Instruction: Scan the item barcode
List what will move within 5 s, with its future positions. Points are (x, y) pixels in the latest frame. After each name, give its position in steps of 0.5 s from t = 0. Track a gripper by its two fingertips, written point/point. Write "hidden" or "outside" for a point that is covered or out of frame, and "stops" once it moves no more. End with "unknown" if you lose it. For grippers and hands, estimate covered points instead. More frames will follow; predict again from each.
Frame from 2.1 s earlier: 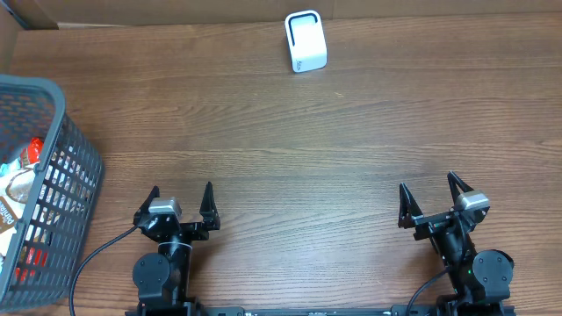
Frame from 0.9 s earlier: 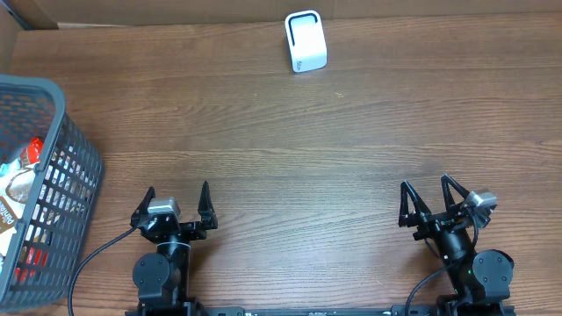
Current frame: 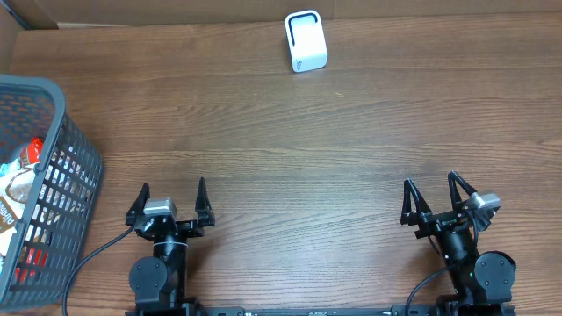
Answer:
left gripper: (146, 183)/(202, 177) (122, 149)/(166, 144) (96, 110)/(125, 108) (70, 72)/(84, 72) (47, 103)/(64, 103) (25, 144)/(47, 144) (4, 182)/(32, 182) (4, 177)/(32, 177) (4, 171)/(33, 171) outside outside
right gripper: (407, 179)/(451, 171) (407, 183)/(452, 176) (407, 187)/(453, 183) (407, 192)/(454, 189) stops

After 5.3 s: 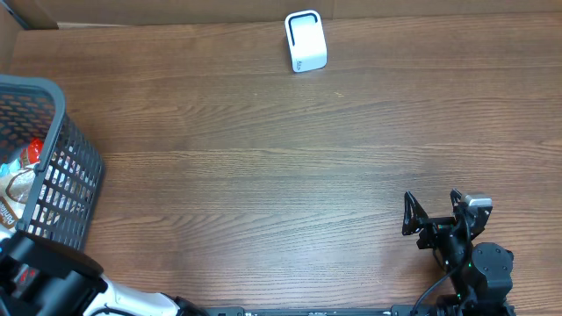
white and brown snack pouch: (18, 198) (22, 195) (26, 192) (28, 191) (28, 191) (23, 179) (12, 138) (32, 83) (145, 64) (307, 109) (348, 160)
left gripper: outside (5, 172)/(19, 167) (13, 177)/(31, 172) (19, 169)/(33, 164) (17, 173)/(28, 168) (7, 178)/(14, 173) (0, 180)/(2, 176) outside (118, 60)/(123, 54) (299, 98)/(305, 92) (311, 140)/(344, 142)

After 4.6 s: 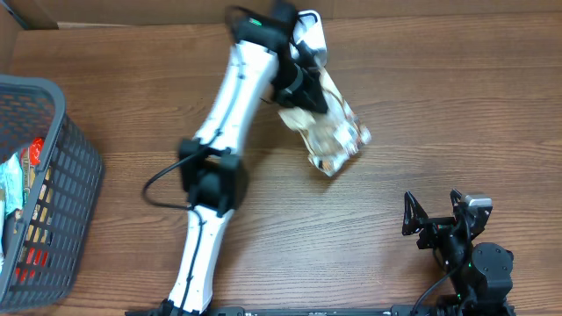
white and brown snack pouch: (327, 123) (354, 169) stops
spaghetti pack with red ends: (33, 209) (33, 209) (33, 209) (33, 209) (33, 209) (33, 209) (33, 209) (31, 208) (31, 205) (34, 194) (30, 163)
left gripper: (320, 112)/(327, 107) (309, 147)/(349, 151) (270, 63)/(276, 23) outside outside (9, 185)/(31, 164) (8, 184)/(32, 170) (13, 186)/(37, 180) (15, 186)/(37, 177) (16, 181)/(36, 171) (18, 167)/(32, 156)

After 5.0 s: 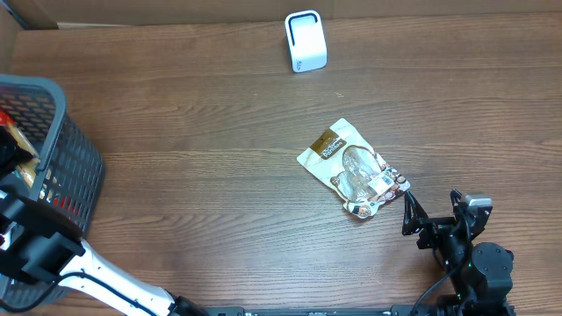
grey plastic basket: (40, 191) (42, 177) stops
spaghetti pack with red ends: (30, 163) (23, 147) (21, 156) (43, 178) (51, 183) (33, 170) (16, 156) (3, 133) (21, 79) (220, 75) (285, 133)
left gripper: (18, 167)/(32, 156) (9, 146)/(22, 136) (4, 153)/(16, 143) (25, 177)/(42, 166) (26, 162)/(45, 155) (15, 157)/(31, 150) (4, 151)/(18, 145) outside (0, 70)/(9, 54) (212, 84)/(227, 75) (276, 133)/(296, 136)

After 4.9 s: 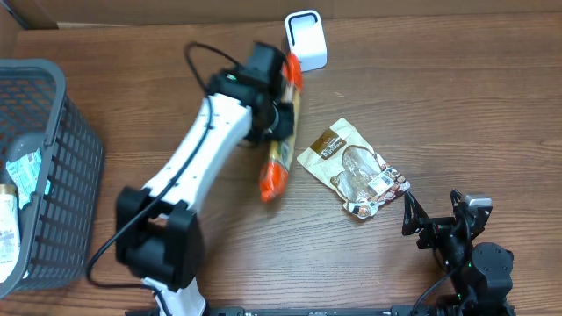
spaghetti pack with red ends: (283, 126) (294, 158) stops
small teal packet: (27, 176) (27, 176) (27, 176) (27, 176) (27, 176) (27, 176) (27, 176) (27, 176) (27, 176) (27, 176) (23, 162)
left gripper: (274, 128)/(293, 130) (284, 154)/(306, 158) (298, 114)/(308, 89) (152, 104)/(149, 68) outside outside (19, 167)/(40, 151) (21, 177)/(42, 154) (23, 174)/(40, 159) (25, 171)/(39, 161) (24, 159)/(38, 153)

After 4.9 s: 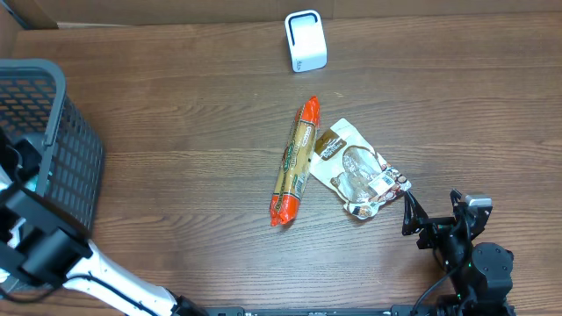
small teal packet: (25, 174) (14, 112) (212, 128) (236, 142) (260, 155) (265, 158) stops
left gripper: (25, 169)/(39, 160) (19, 121)/(33, 128) (212, 123)/(220, 137) (213, 115)/(217, 103) (214, 107)/(215, 68) (91, 117)/(78, 85) (12, 131)/(17, 124) (2, 162)/(21, 158) (3, 192)/(32, 186) (6, 182)/(35, 177) (21, 146)/(41, 140)

